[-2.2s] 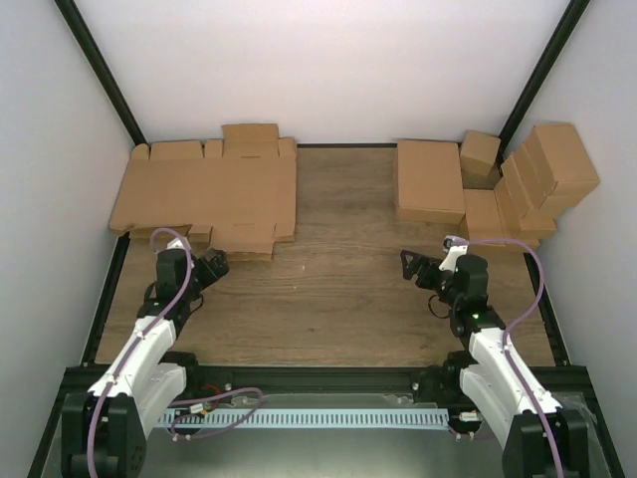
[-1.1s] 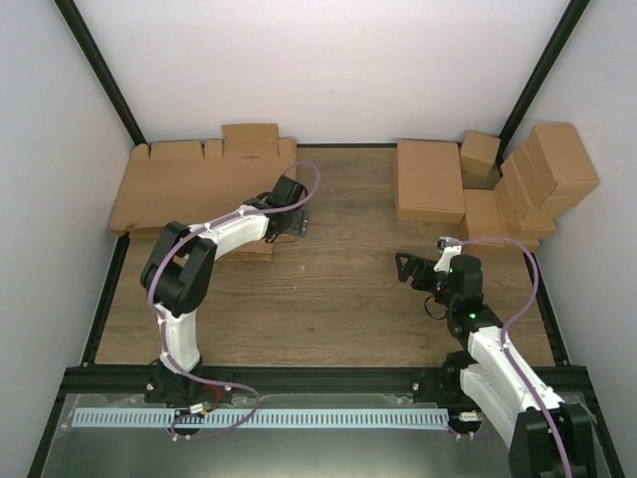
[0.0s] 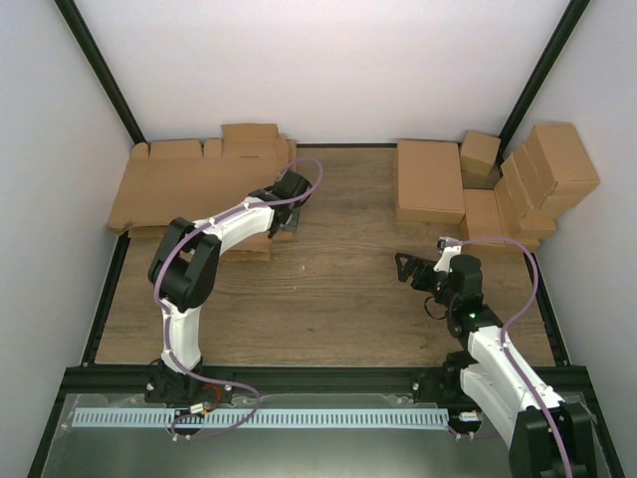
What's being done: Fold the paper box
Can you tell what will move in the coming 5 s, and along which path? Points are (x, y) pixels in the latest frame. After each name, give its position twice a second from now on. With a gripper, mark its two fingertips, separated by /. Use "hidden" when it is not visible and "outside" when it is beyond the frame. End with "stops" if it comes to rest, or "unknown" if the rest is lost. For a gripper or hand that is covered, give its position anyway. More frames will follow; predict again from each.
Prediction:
brown cardboard box blank: (209, 190) (221, 201) (233, 211) (250, 229) (259, 238) (259, 238) (259, 238) (266, 235) (285, 226) (306, 225) (316, 229)
robot's left gripper: (272, 215)/(279, 217) (268, 213)/(269, 213) (282, 236)/(283, 237) (295, 270)/(320, 274) (228, 257)/(259, 248) (206, 275)/(235, 256) (209, 266)/(237, 248) (209, 262)/(237, 244) (199, 243)/(231, 228) (195, 243)/(226, 226) (192, 237)/(223, 220)
robot's right gripper: (397, 255)/(424, 261) (397, 255)/(424, 261) (396, 255)/(424, 262) (391, 256)/(417, 263) (355, 260)/(374, 268) (338, 266)/(350, 274) (324, 260)/(333, 267) (331, 257)/(332, 257) (353, 245)/(353, 245) (380, 245)/(380, 245) (396, 251)/(396, 251)

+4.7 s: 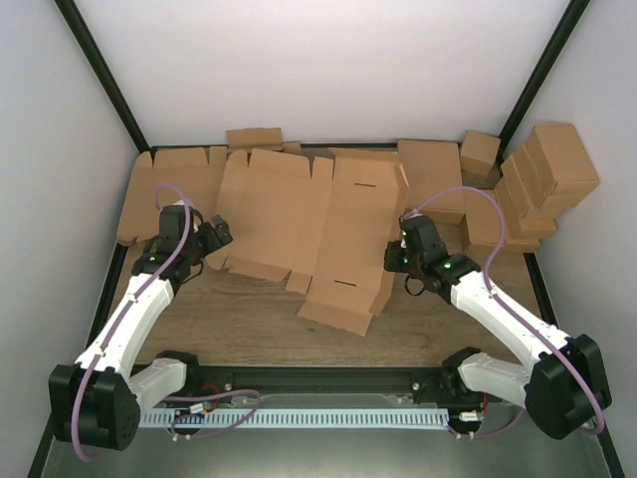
brown cardboard box blank: (315, 228) (317, 230) (313, 232) (310, 236) (310, 241) (310, 246) (310, 250) (312, 254) (309, 253) (309, 250) (287, 242)
robot's left gripper: (194, 240)/(226, 223) (194, 238)/(220, 222) (188, 240)/(212, 223) (196, 242)/(218, 227) (209, 228)/(228, 217) (216, 235)/(231, 225) (223, 244)/(232, 238) (235, 242)/(243, 239) (222, 249)/(240, 244) (216, 250)/(218, 250) (200, 234)/(236, 224)
robot's right gripper: (391, 249)/(392, 249) (395, 251)/(395, 251) (391, 252)/(391, 252) (390, 254)/(390, 254) (386, 254)/(386, 254) (382, 256)/(382, 256) (381, 257)/(381, 257) (383, 262)/(383, 262) (380, 259)/(381, 259) (379, 254)/(379, 254) (358, 229)/(358, 229)

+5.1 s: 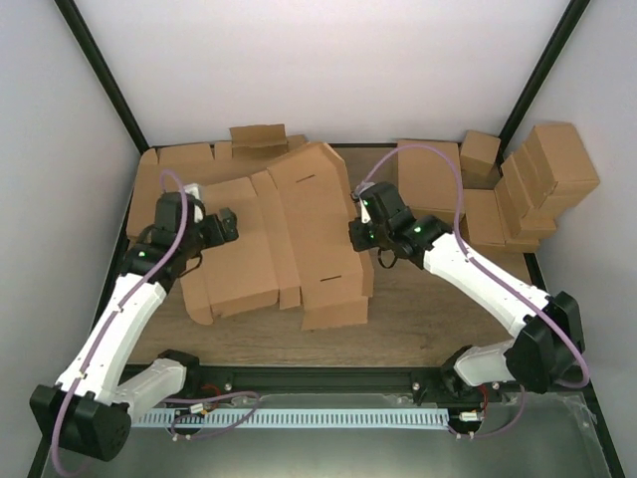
brown cardboard box blank: (284, 241) (288, 240) (312, 243) (305, 287) (305, 292) (313, 300) (313, 295) stops
robot's left gripper: (198, 225)/(235, 216) (195, 201)/(233, 194) (202, 204)/(238, 198) (202, 206)/(239, 200) (203, 207)/(239, 201) (210, 208)/(246, 204) (227, 201)/(260, 200) (250, 194)/(284, 204) (281, 187)/(310, 202) (290, 190)/(312, 207) (283, 190)/(304, 206)
robot's right gripper: (356, 226)/(356, 226) (364, 219)/(364, 219) (373, 205)/(373, 205) (329, 212)/(329, 212) (316, 218)/(317, 216) (305, 239)/(321, 209) (318, 252)/(347, 221) (331, 255)/(362, 247) (357, 260)/(382, 267) (370, 297)/(392, 301) (372, 299)/(376, 299)

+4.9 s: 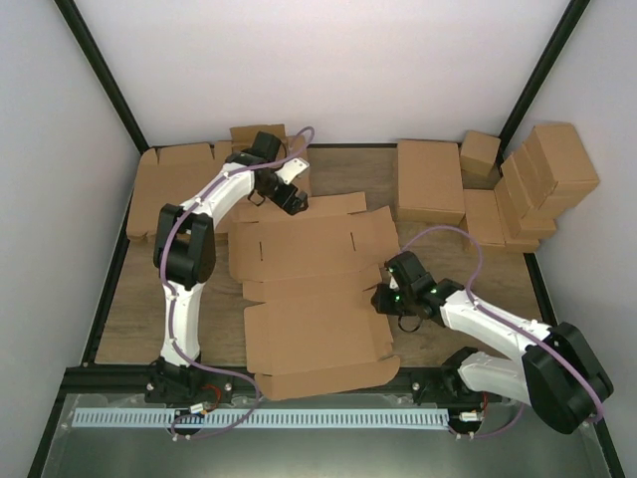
robot's left gripper: (283, 190)/(304, 206) (284, 190)/(306, 207) (282, 188)/(304, 203) (284, 190)/(303, 203) (286, 200)/(302, 209) (283, 202)/(301, 211) (286, 205)/(296, 209) (287, 197)/(288, 198) (279, 194)/(301, 206) (264, 180)/(290, 189) (254, 176)/(279, 179)
robot's right gripper: (372, 300)/(379, 301) (371, 298)/(371, 298) (367, 296)/(367, 296) (367, 295)/(367, 295) (366, 296)/(366, 296) (366, 298)/(366, 298) (366, 300)/(367, 300) (361, 295)/(373, 293) (349, 268)/(374, 264) (334, 283)/(342, 281) (334, 291)/(341, 289)

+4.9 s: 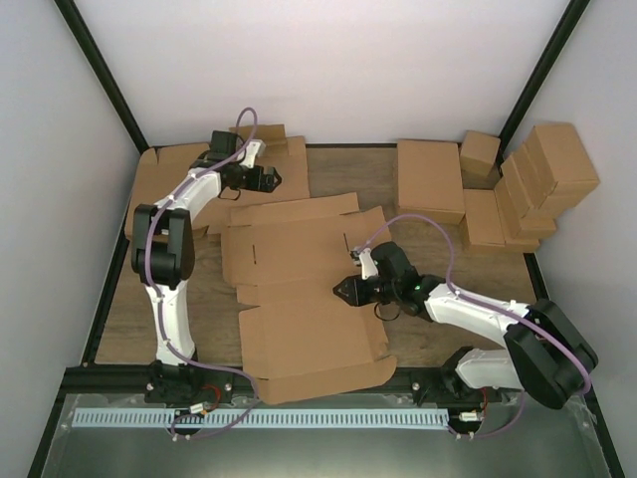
brown cardboard box blank: (309, 297) (309, 297) (309, 297) (309, 302) (330, 301) (360, 297) (365, 300) (368, 302) (368, 303) (368, 299) (348, 285)
robot's left gripper: (253, 176)/(279, 179) (264, 187)/(285, 192) (276, 200)/(292, 203) (282, 210)/(293, 212) (290, 210)/(290, 211) (303, 223)/(303, 223) (309, 230)/(310, 230) (308, 238)/(308, 238) (315, 241)/(315, 241) (315, 226)/(341, 253) (276, 208)/(314, 225)
robot's right gripper: (334, 290)/(341, 289) (336, 296)/(342, 295) (343, 303)/(343, 303) (343, 305)/(343, 305) (344, 302)/(344, 302) (337, 259)/(349, 260) (326, 220)/(347, 236) (326, 206)/(341, 224) (326, 216)/(331, 222) (329, 224)/(329, 224) (311, 219)/(311, 219)

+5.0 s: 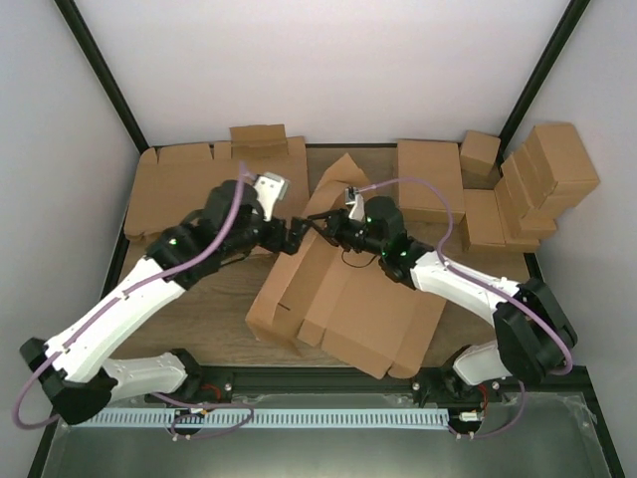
brown cardboard box blank: (346, 284) (346, 288) (345, 295) (346, 297) (346, 298) (346, 298) (342, 298) (335, 296) (325, 289) (323, 290) (319, 290)
robot's left gripper: (273, 207)/(310, 223) (265, 225)/(300, 232) (284, 248)/(314, 254) (288, 261)/(320, 270) (293, 261)/(317, 269) (294, 261)/(316, 270) (294, 261)/(316, 270) (288, 252)/(310, 262) (281, 248)/(302, 258) (282, 249)/(302, 260) (276, 242)/(296, 254)
robot's right gripper: (309, 218)/(310, 219) (314, 226)/(314, 226) (314, 232)/(314, 232) (314, 234)/(314, 234) (314, 234)/(315, 235) (319, 231)/(332, 234) (339, 251)/(358, 250) (363, 287)/(375, 290) (375, 297)/(383, 298) (372, 311)/(372, 311) (347, 329)/(347, 329)

